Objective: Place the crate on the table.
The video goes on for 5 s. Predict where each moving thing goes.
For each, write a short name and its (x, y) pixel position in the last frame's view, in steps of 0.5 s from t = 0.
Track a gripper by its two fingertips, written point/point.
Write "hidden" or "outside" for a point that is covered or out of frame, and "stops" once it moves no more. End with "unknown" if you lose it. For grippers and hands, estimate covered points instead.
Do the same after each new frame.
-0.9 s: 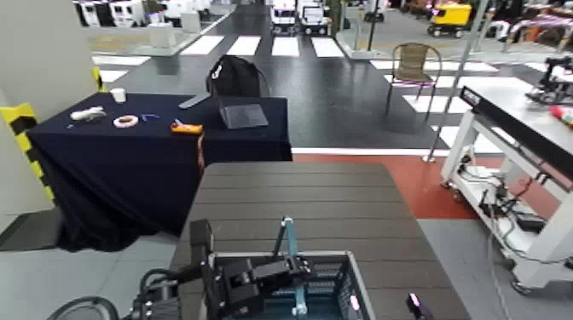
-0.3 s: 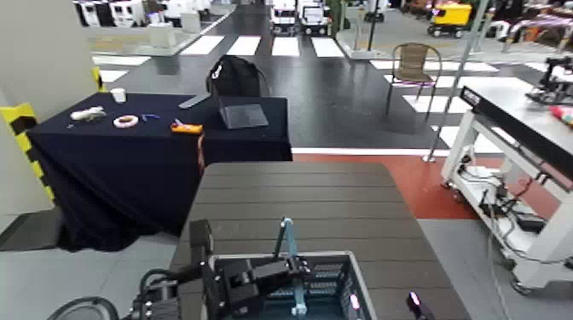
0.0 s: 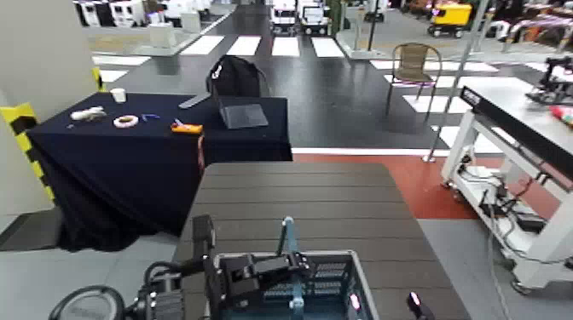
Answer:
blue plastic crate with handles: (290, 304) (299, 283) (305, 261) (305, 247) (302, 243) (300, 246) (299, 249) stops
left gripper: (309, 265)/(305, 258) (314, 243)/(311, 237) (320, 221)/(317, 215) (319, 209)/(315, 204) (316, 205)/(313, 200) (316, 204)/(312, 198) (315, 202)/(311, 196) (313, 200)/(309, 194) (301, 197)/(298, 190) (273, 205)/(252, 199) (239, 215)/(199, 210)
right gripper: (353, 296)/(412, 293) (352, 295)/(411, 293) (351, 294)/(410, 292) (348, 293)/(406, 291) (345, 292)/(402, 288) (343, 291)/(401, 288) (342, 291)/(400, 288) (342, 292)/(400, 288) (344, 292)/(402, 289) (349, 293)/(408, 290) (355, 294)/(414, 291)

